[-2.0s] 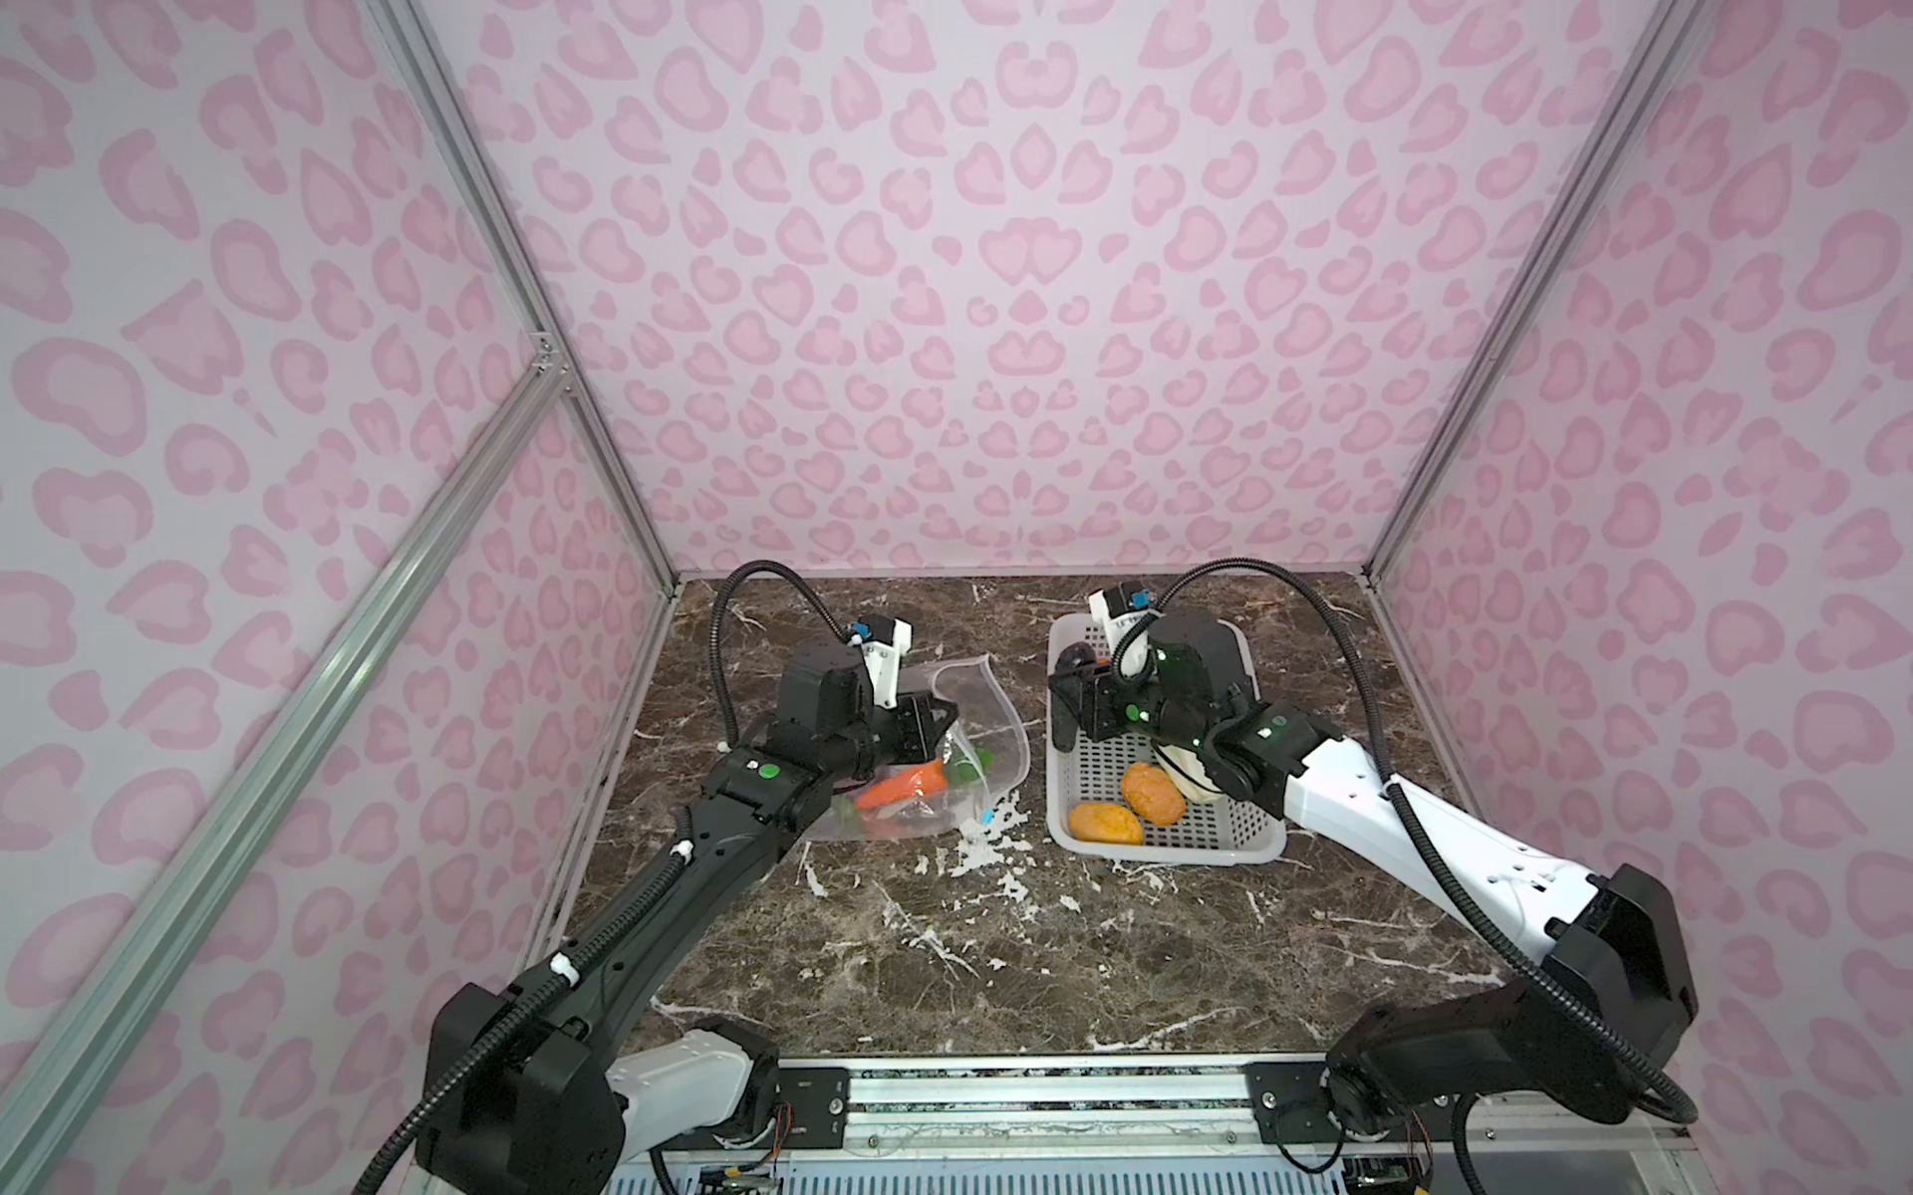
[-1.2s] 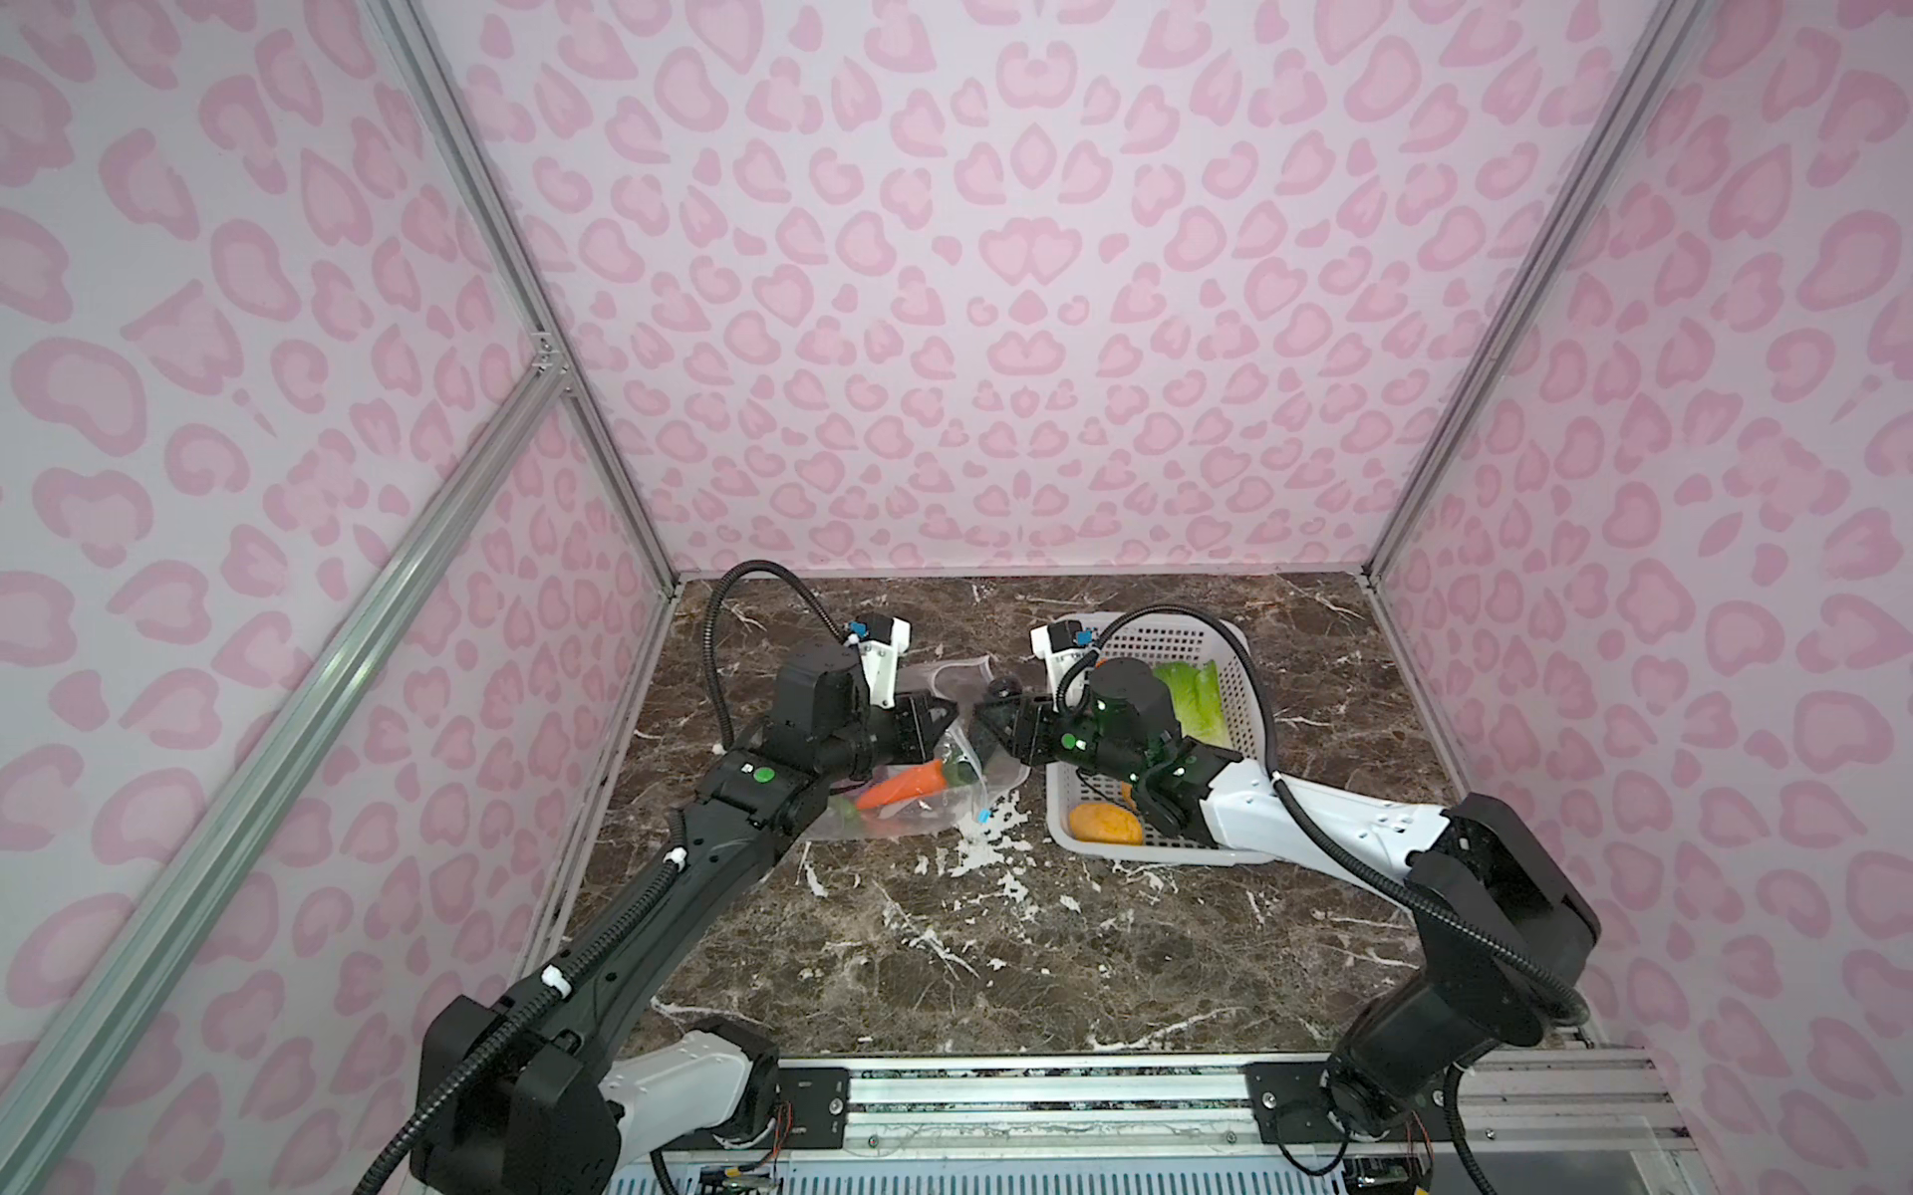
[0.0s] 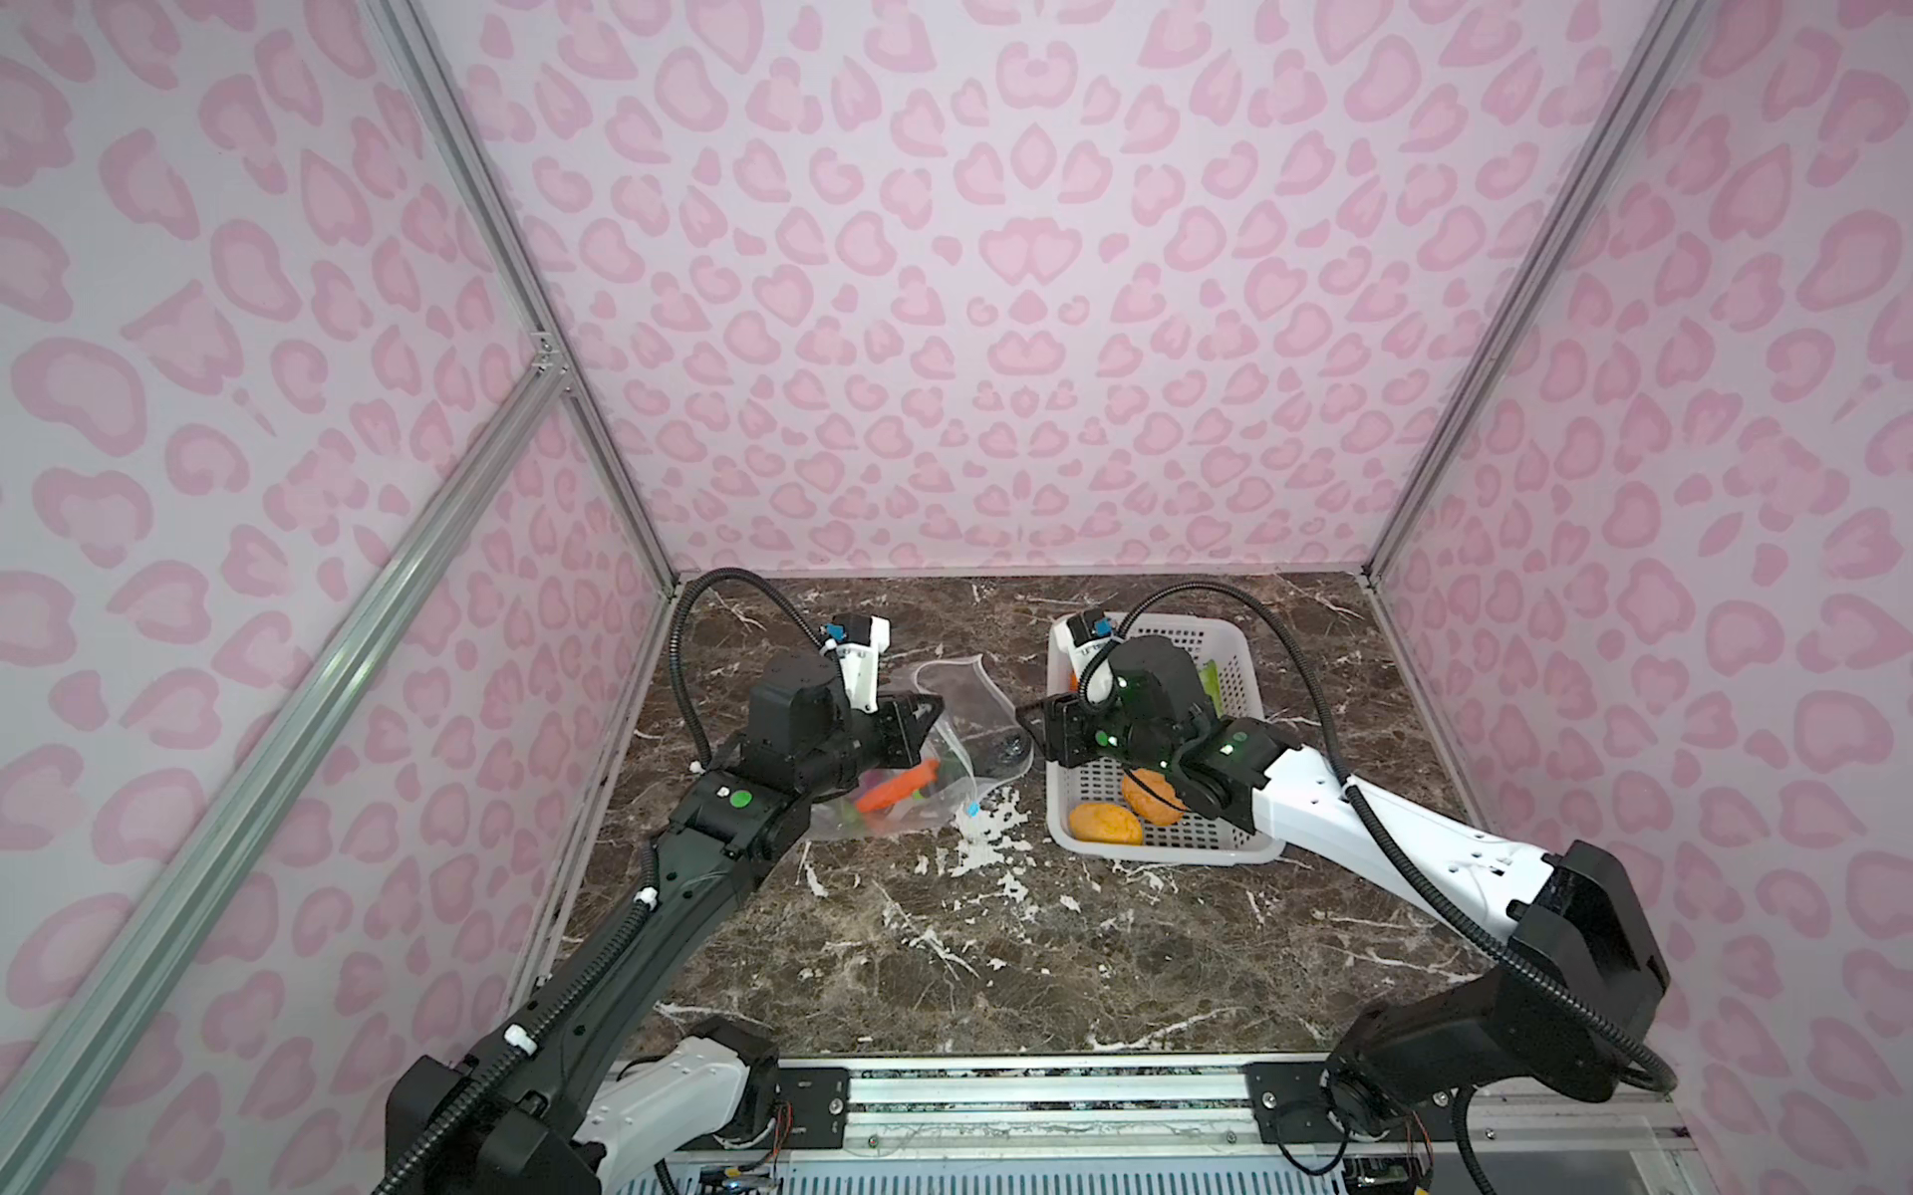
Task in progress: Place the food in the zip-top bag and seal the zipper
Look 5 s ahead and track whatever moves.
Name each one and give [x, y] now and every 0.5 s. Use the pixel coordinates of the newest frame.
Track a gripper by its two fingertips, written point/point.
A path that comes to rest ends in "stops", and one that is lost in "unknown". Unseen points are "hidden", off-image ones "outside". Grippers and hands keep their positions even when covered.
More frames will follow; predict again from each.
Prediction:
clear zip-top bag: [927, 756] [927, 756] [927, 753] [918, 712] [908, 734] [914, 764] [923, 776] stops
dark eggplant: [945, 774] [927, 789] [924, 789] [911, 770] [899, 812] [902, 839] stops
orange carrot: [894, 789] [894, 789] [894, 789] [900, 760] [885, 806] [881, 836] stops
purple onion: [855, 783] [855, 783] [855, 783] [871, 748] [851, 793] [848, 818] stops
yellow-orange mango: [1103, 822] [1103, 822] [1103, 822] [1103, 822] [1103, 822] [1103, 822] [1103, 822] [1103, 822] [1119, 829] [1134, 835] [1146, 825]
robot's left gripper: [941, 702]/[942, 702] [938, 700]/[939, 700] [939, 699]/[940, 699] [886, 660]/[887, 660] [881, 652]/[882, 653] [927, 681]/[928, 681] [954, 696]/[955, 697] stops
robot's right gripper: [1017, 713]/[1050, 703] [1019, 735]/[1041, 729] [1011, 729]/[1013, 729] [992, 641]/[993, 641] [989, 673]/[991, 673] [1009, 695]/[1028, 692] [1096, 745]/[1132, 732] [1092, 818]/[1133, 794] [1087, 832]/[1130, 801] [1095, 839]/[1139, 807] [1105, 839]/[1136, 817]

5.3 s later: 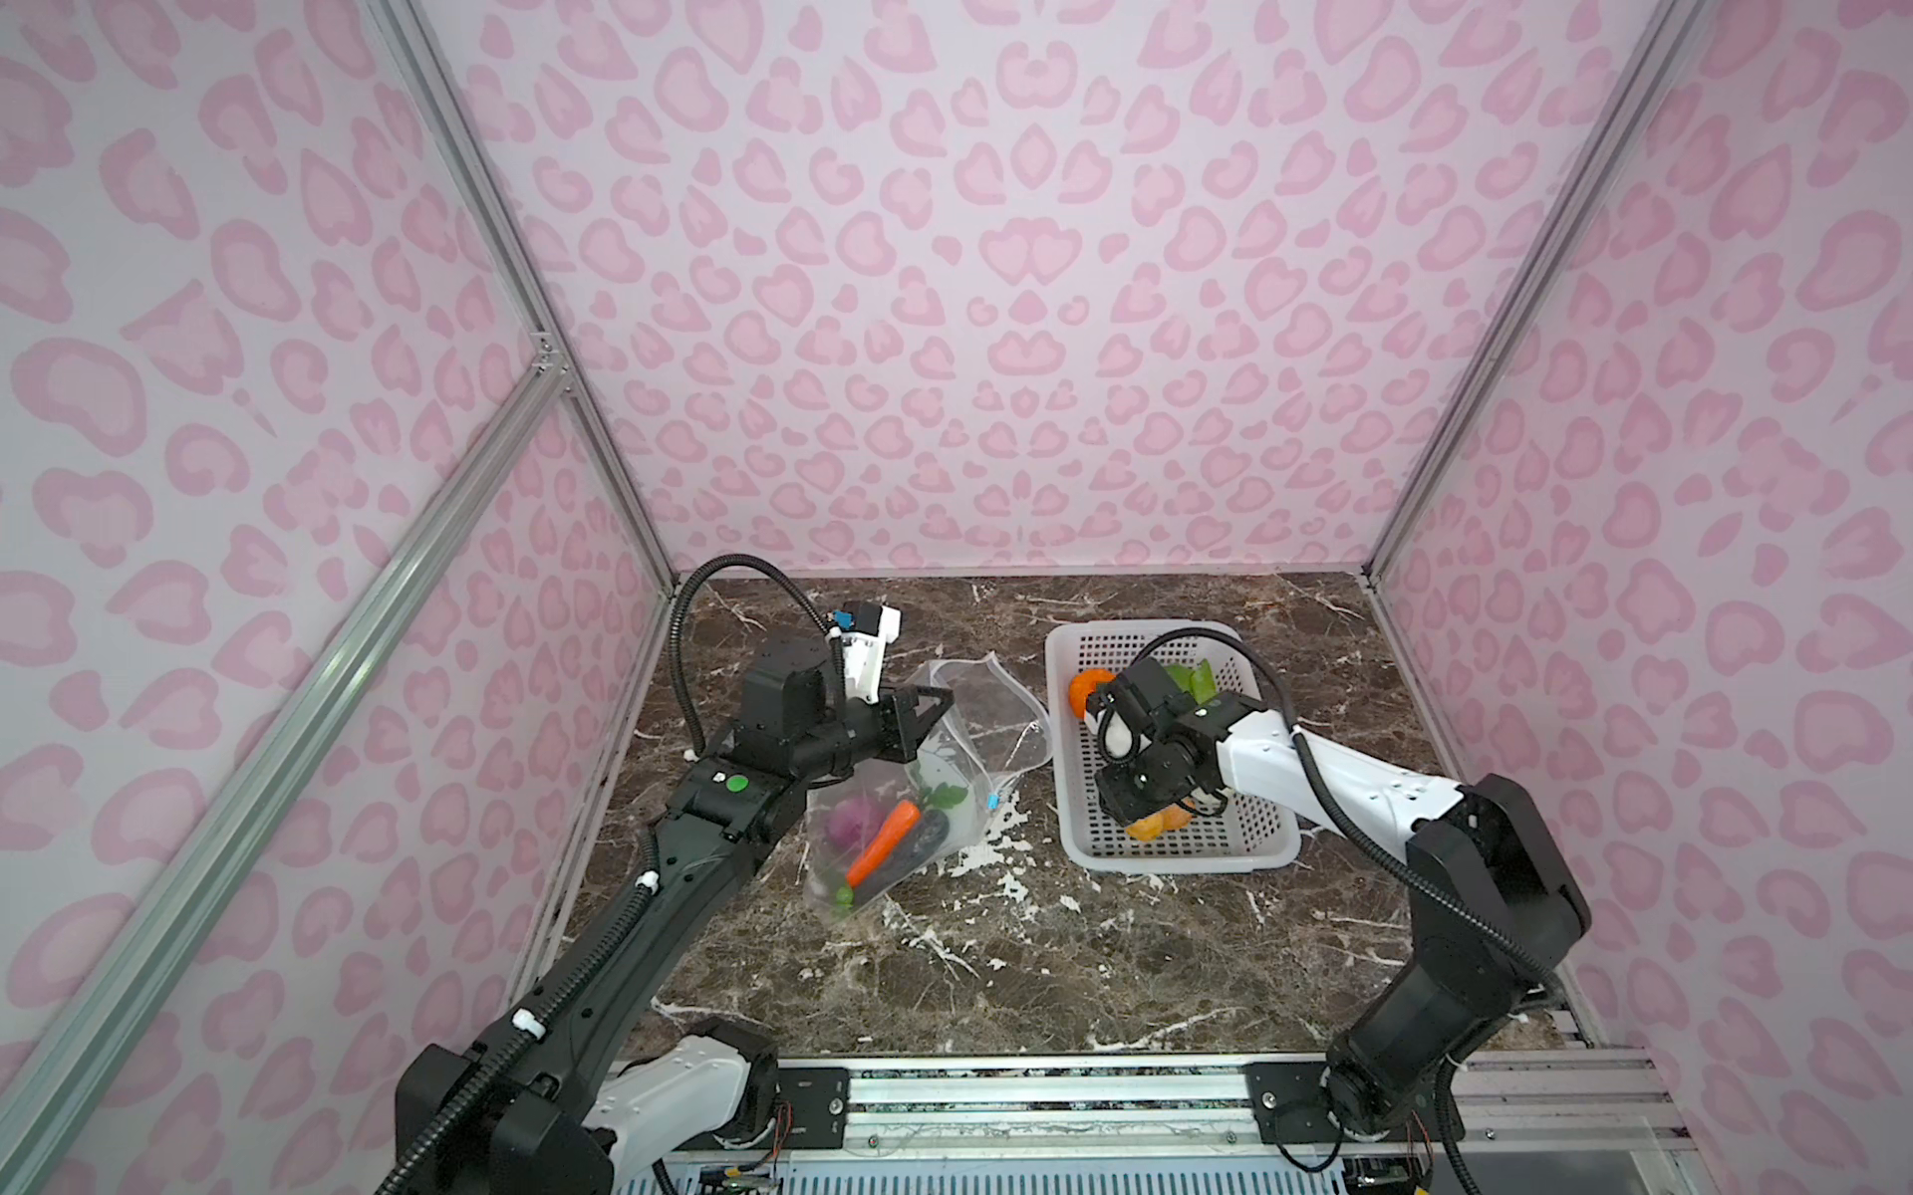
yellow-orange mango: [1154, 816] [1115, 723] [1027, 717] [989, 727] [963, 773] [949, 799] stops
tan-orange potato: hidden [1160, 795] [1160, 795] [1160, 795] [1160, 795] [1160, 795] [1160, 795] [1161, 796] [1165, 805] [1165, 803] [1142, 754]
robot's right gripper: [1106, 808]/[1135, 794] [1091, 720]/[1118, 714] [993, 704]/[1014, 692] [961, 745]/[982, 730] [962, 757]/[1002, 731] [1008, 711]/[1053, 684] [1115, 759]/[1165, 737] [1127, 792]/[1175, 764] [1130, 820]/[1174, 791] [1139, 813]/[1166, 796] [1128, 772]/[1158, 758]

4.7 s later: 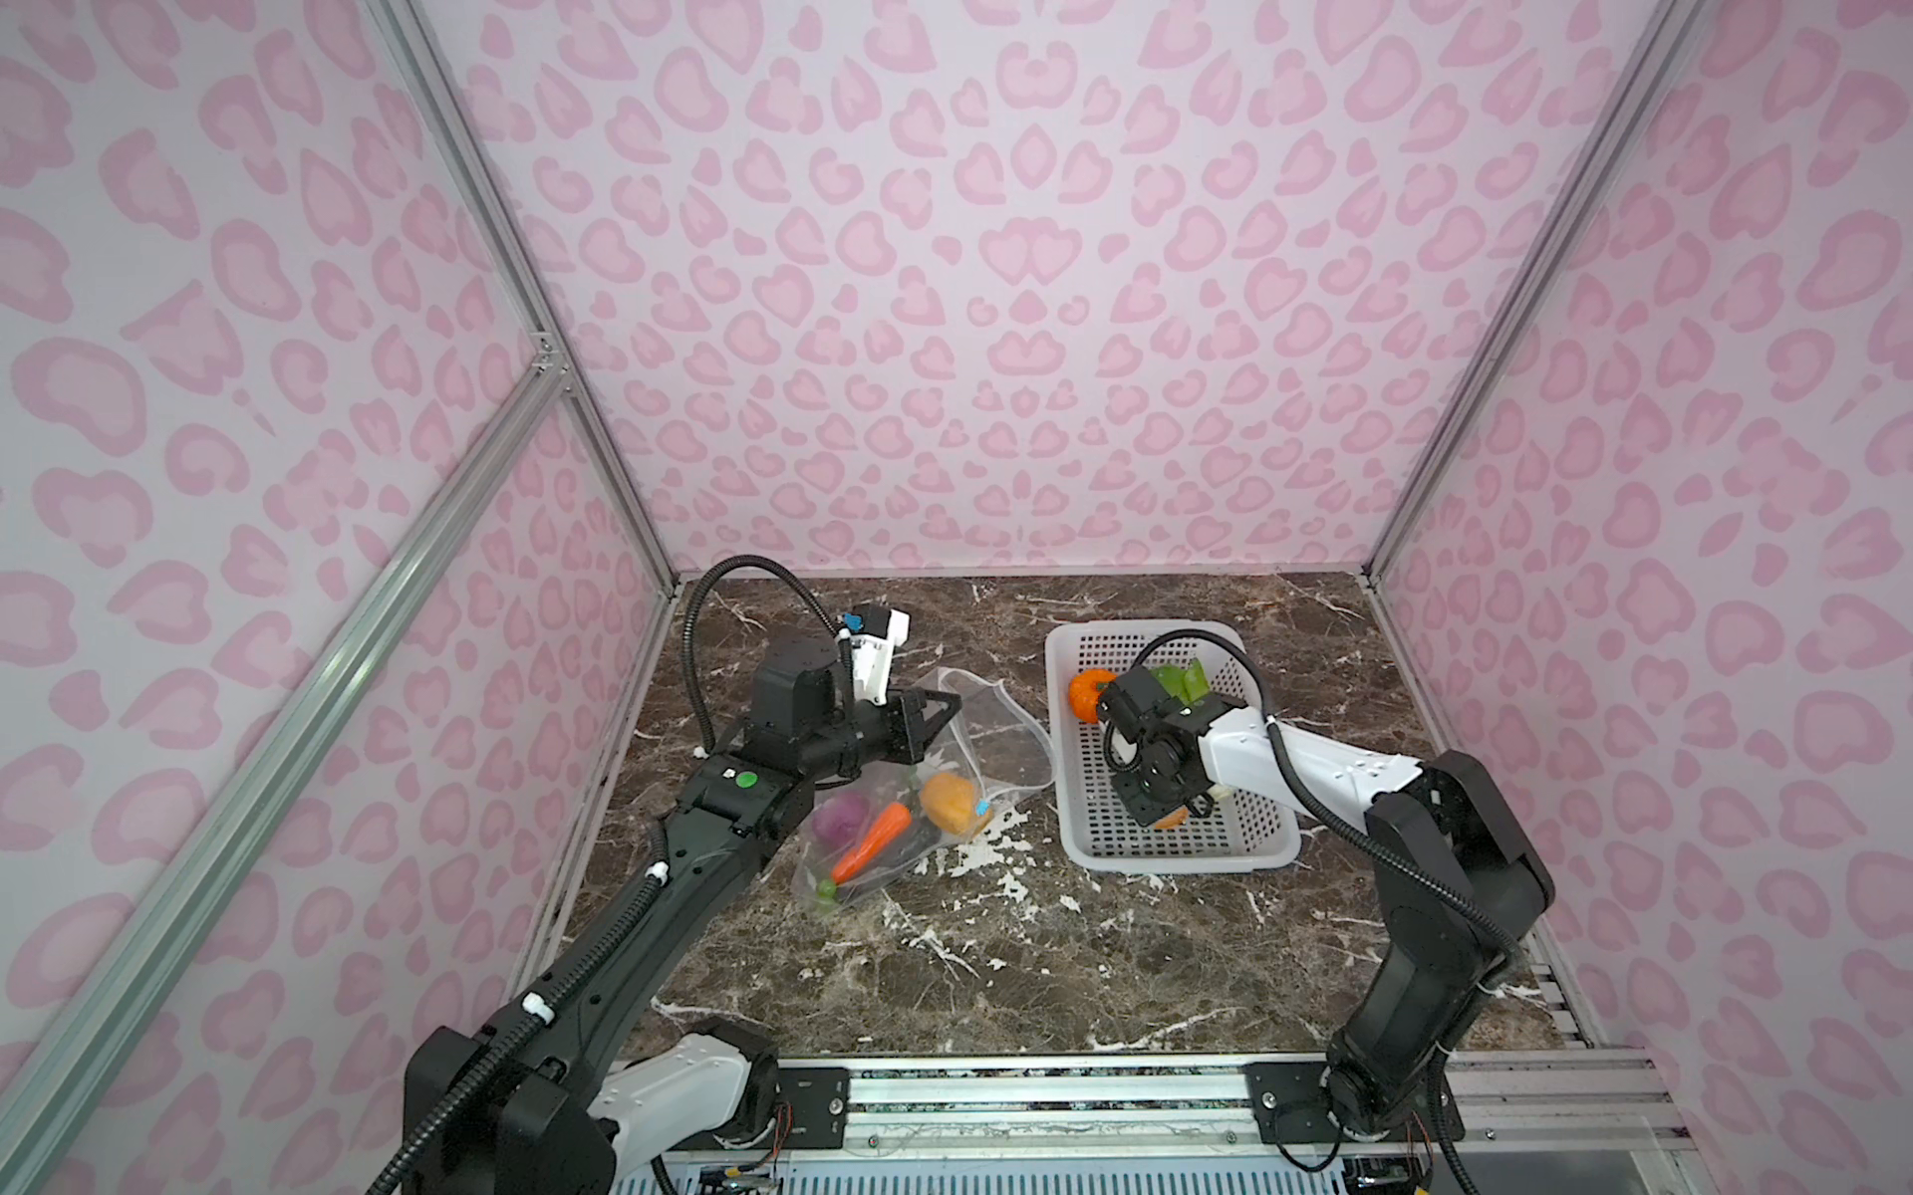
clear zip-top bag: [924, 780] [924, 780] [924, 780] [915, 783] [918, 781] [921, 780] [921, 777] [957, 715] [961, 711] [937, 740] [923, 761]
dark eggplant: [894, 848] [894, 848] [894, 848] [891, 848] [893, 848] [894, 848] [894, 846] [975, 792] [989, 788] [943, 812] [912, 828]
orange carrot: [870, 842] [870, 842] [870, 842] [870, 842] [870, 841] [870, 839] [870, 837] [951, 797] [965, 803] [915, 816] [882, 825]
purple onion: [840, 816] [840, 816] [840, 816] [840, 816] [840, 816] [840, 816] [840, 813] [924, 771] [937, 769] [882, 792] [846, 807]
yellow-orange mango: [951, 801] [951, 801] [951, 801] [948, 798] [946, 794] [945, 792] [945, 786] [959, 752] [949, 798] [898, 830] [864, 851]
tan-orange potato: [1166, 801] [1127, 723] [1025, 720] [986, 732] [986, 744] [986, 753] [984, 747] [964, 694] [949, 706] [896, 741] [862, 765]
robot's left gripper: [958, 701]/[959, 701] [958, 701]/[959, 701] [959, 701]/[960, 701] [959, 701]/[960, 701] [958, 700]/[959, 700] [954, 698]/[955, 698] [951, 695]/[952, 696] [909, 667]/[911, 667] [906, 672]/[907, 672] [893, 667]/[894, 667] [923, 681]/[924, 681]
robot's right gripper: [1137, 806]/[1165, 789] [1108, 743]/[1137, 730] [993, 737]/[1014, 719] [966, 753]/[990, 736] [958, 749]/[998, 720] [1024, 726]/[1065, 708] [1029, 738]/[1031, 737] [1011, 655]/[1011, 654] [1014, 647]/[1015, 647] [1004, 680]/[1005, 679] [1028, 677]/[1058, 671]

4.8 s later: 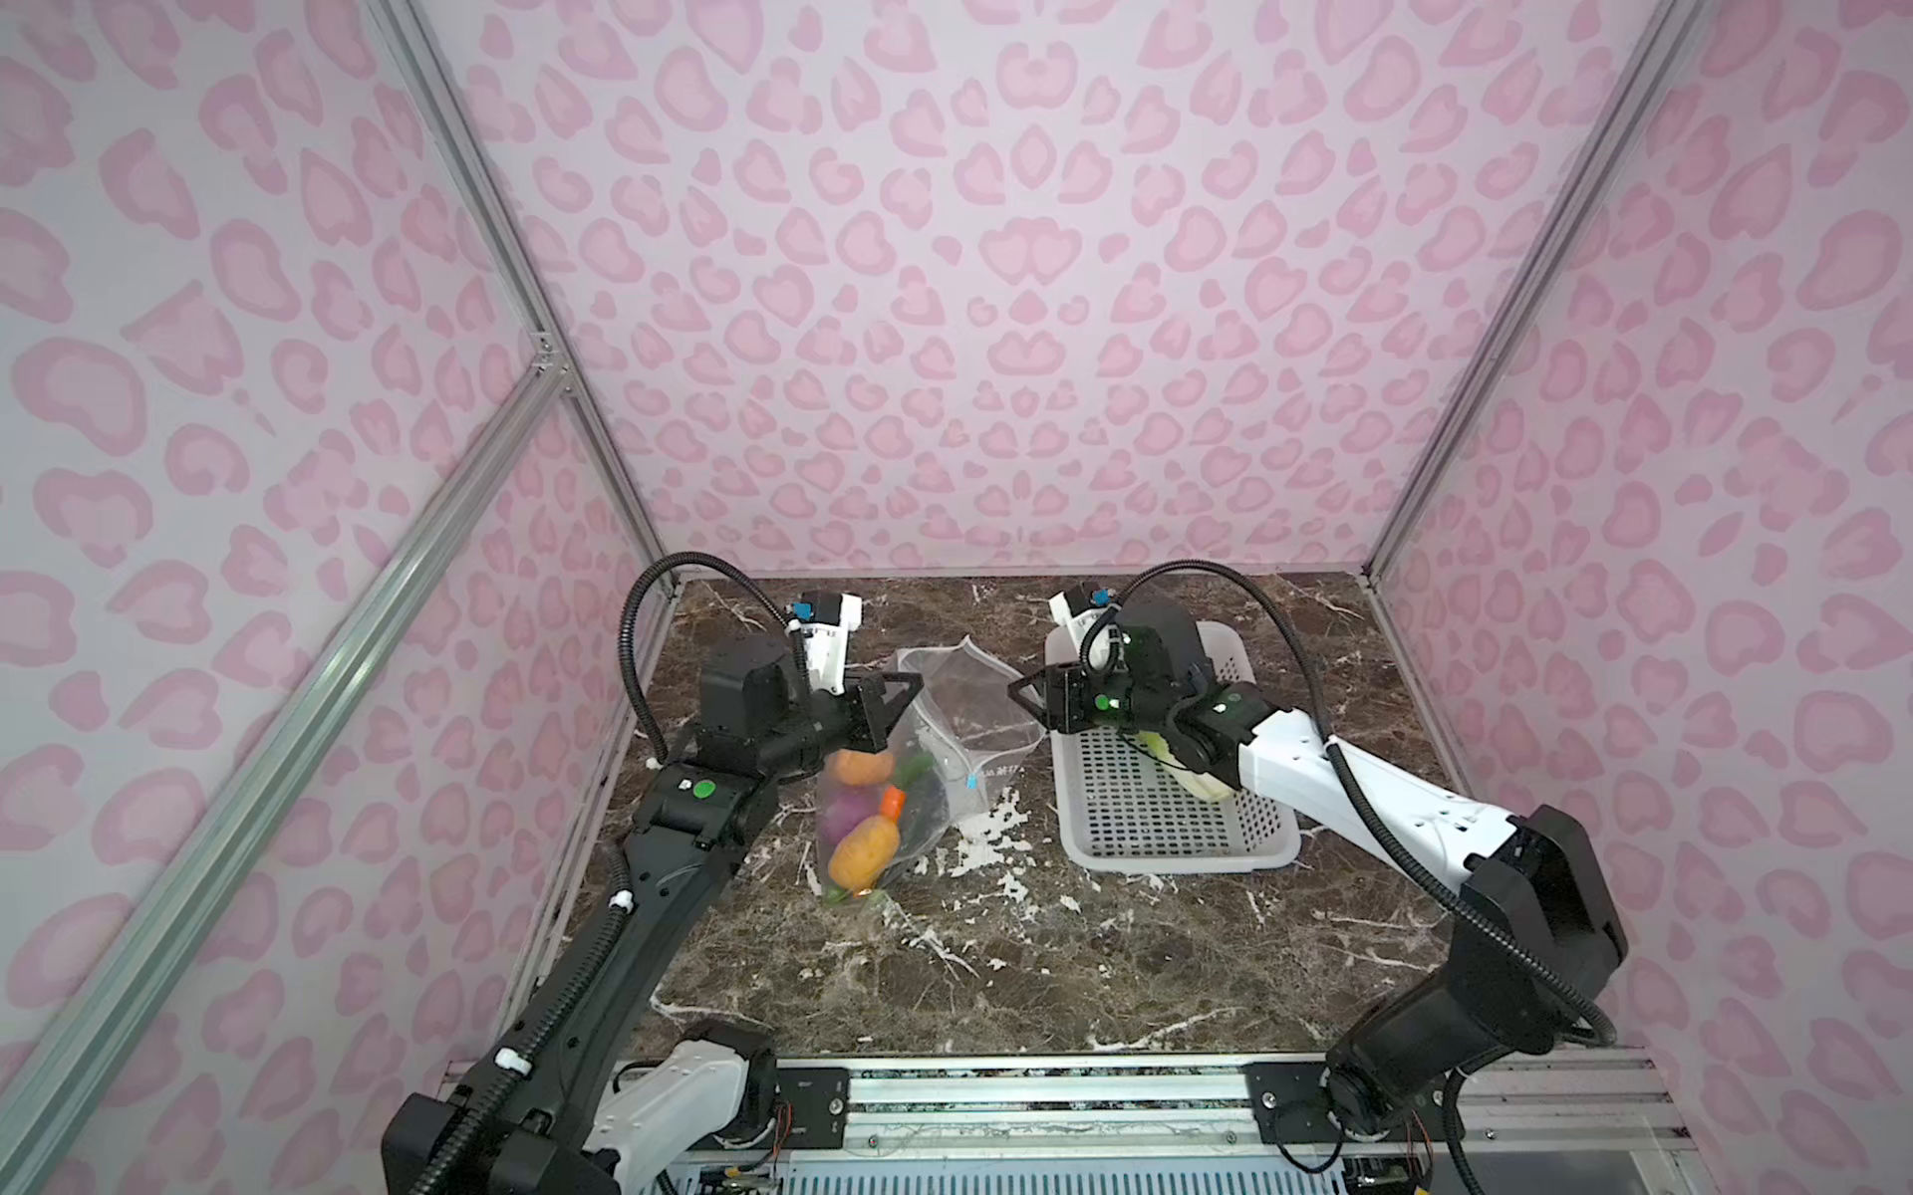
round bright orange fruit: [1094, 693] [1094, 693] [1094, 695] [1094, 696] [1094, 698] [1094, 697] [1098, 690] [1096, 669] [1053, 683] [1000, 707] [977, 706]
robot's right gripper: [1010, 690]/[1031, 686] [1086, 661]/[1127, 654] [1080, 660]/[1123, 653] [1075, 691]/[1121, 680] [1069, 698]/[1117, 684] [1066, 706]/[1117, 690] [1070, 701]/[1109, 690] [1082, 672]/[1126, 662] [1043, 668]/[1077, 653] [971, 727]/[997, 701] [949, 732]/[984, 703]

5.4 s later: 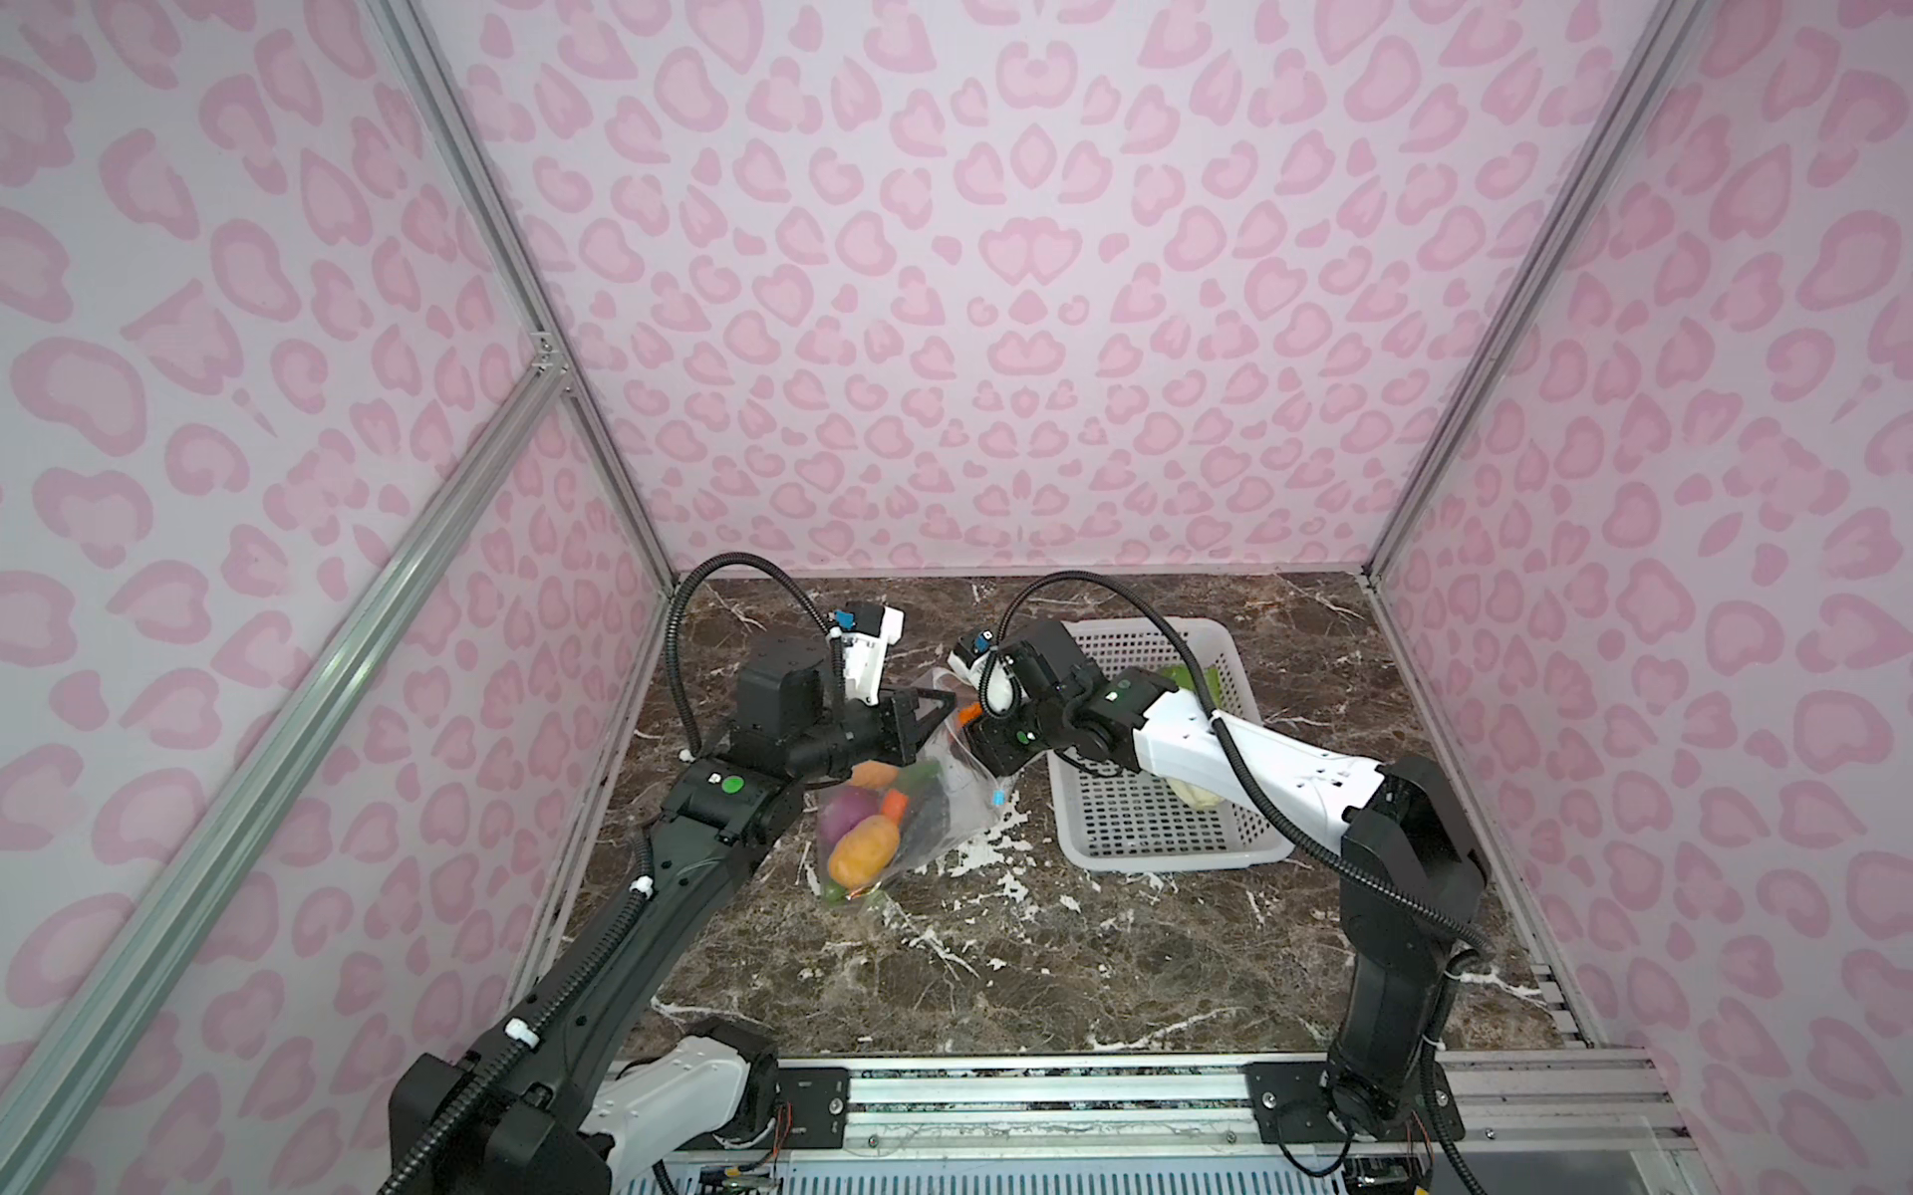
round bright orange fruit: [977, 720] [927, 804] stops
green and white napa cabbage: [1184, 738] [1184, 738] [1184, 738] [1184, 738] [1184, 738] [1180, 737] [1167, 735] [1161, 735] [1166, 711] [1166, 659] [1123, 630]
robot's right gripper: [956, 749]/[992, 721] [948, 746]/[1002, 704] [982, 719]/[1041, 674] [1082, 664]/[1155, 643] [1168, 706]/[1242, 693] [1165, 741]/[1233, 725] [1144, 747]/[1209, 733] [1137, 747]/[1196, 736] [1149, 739]/[1184, 734] [1165, 669]/[1200, 666] [1093, 638]/[1120, 635]

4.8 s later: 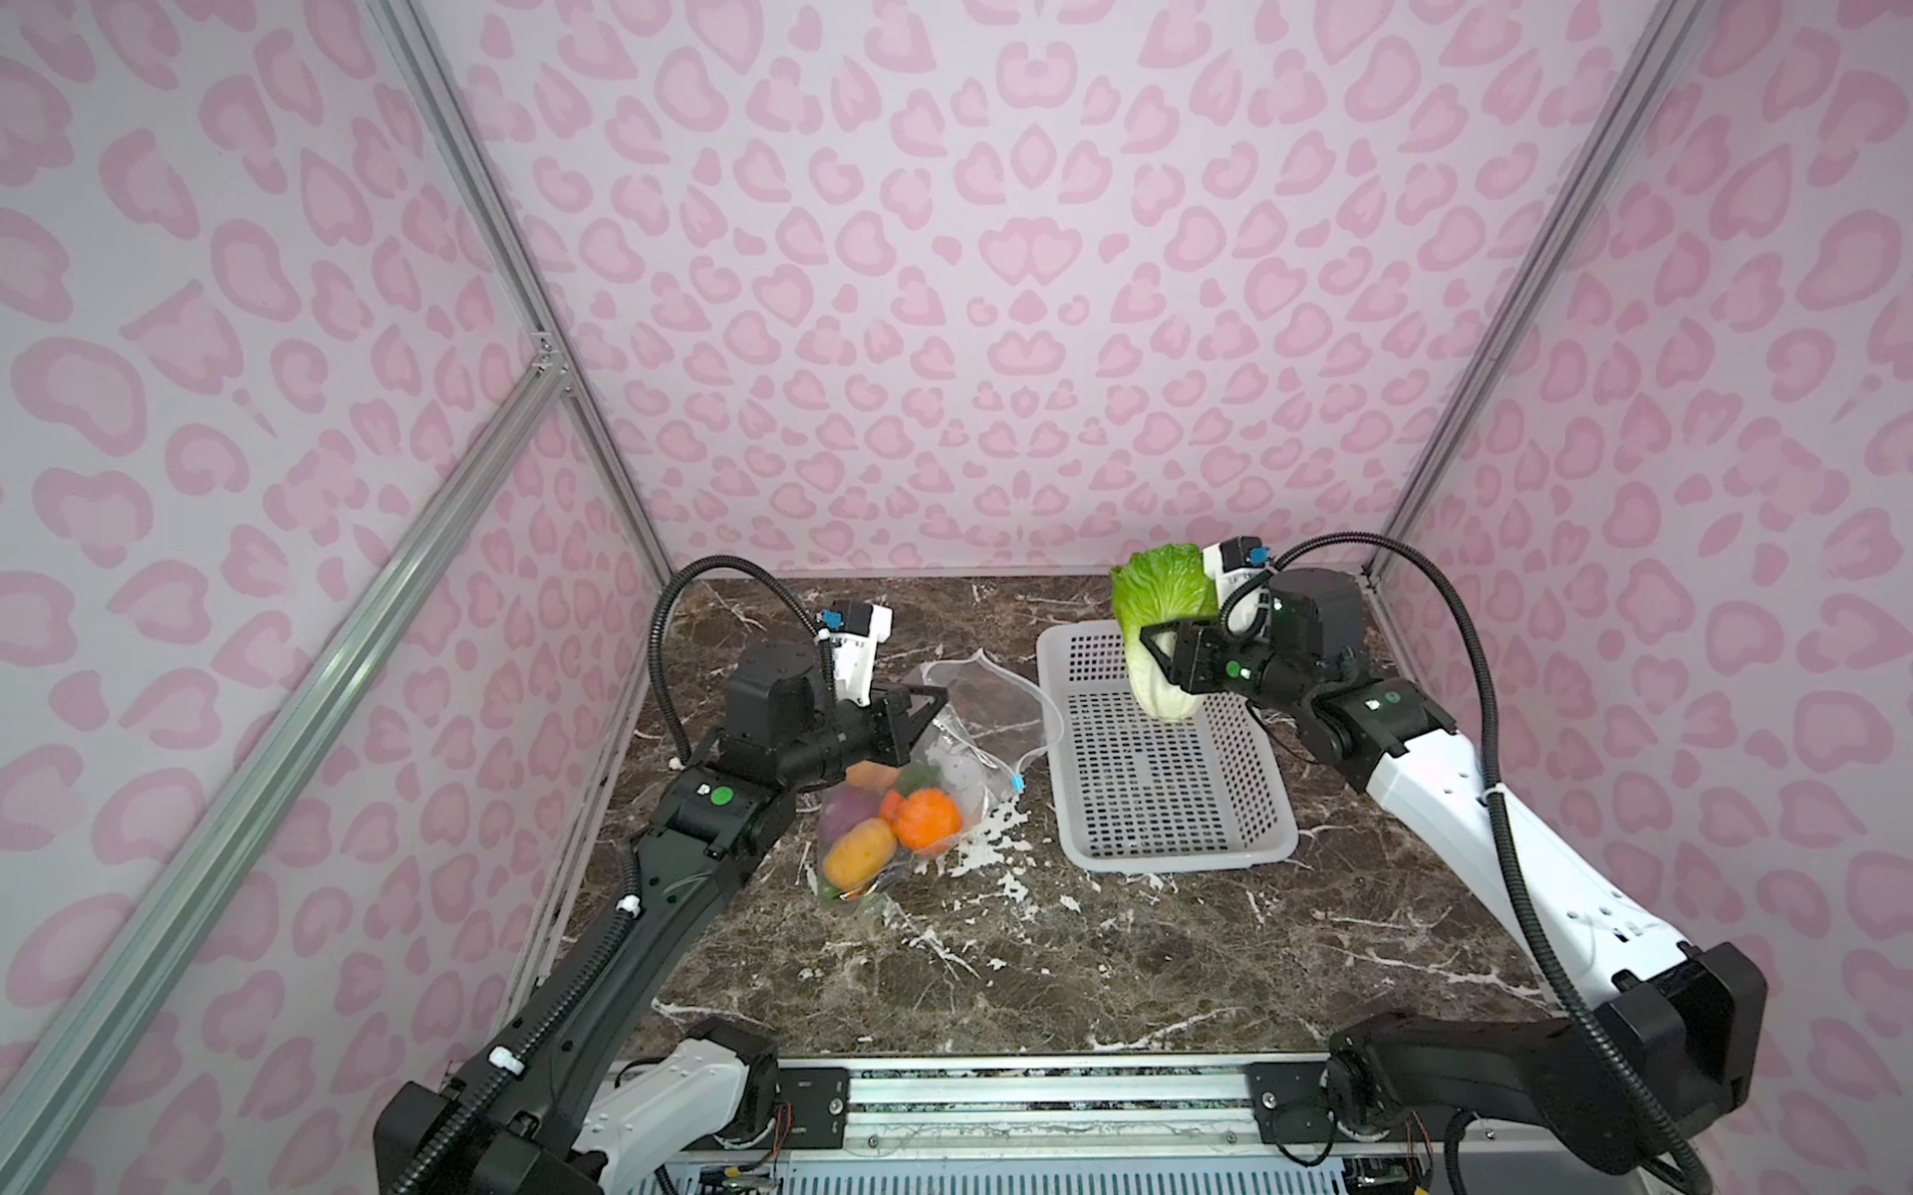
green and white napa cabbage: [1166, 627] [1058, 633] [1019, 654] [1006, 661] [992, 681] [975, 716] [969, 738] stops
robot's right gripper: [1143, 634]/[1172, 633] [1041, 642]/[1067, 636] [998, 663]/[1022, 656] [980, 671]/[1006, 662] [963, 711]/[995, 699] [956, 711]/[1011, 682] [962, 700]/[1011, 677] [972, 709]/[1021, 681] [1072, 673]/[1117, 663] [1036, 741]/[1059, 741] [1006, 740]/[1020, 741]

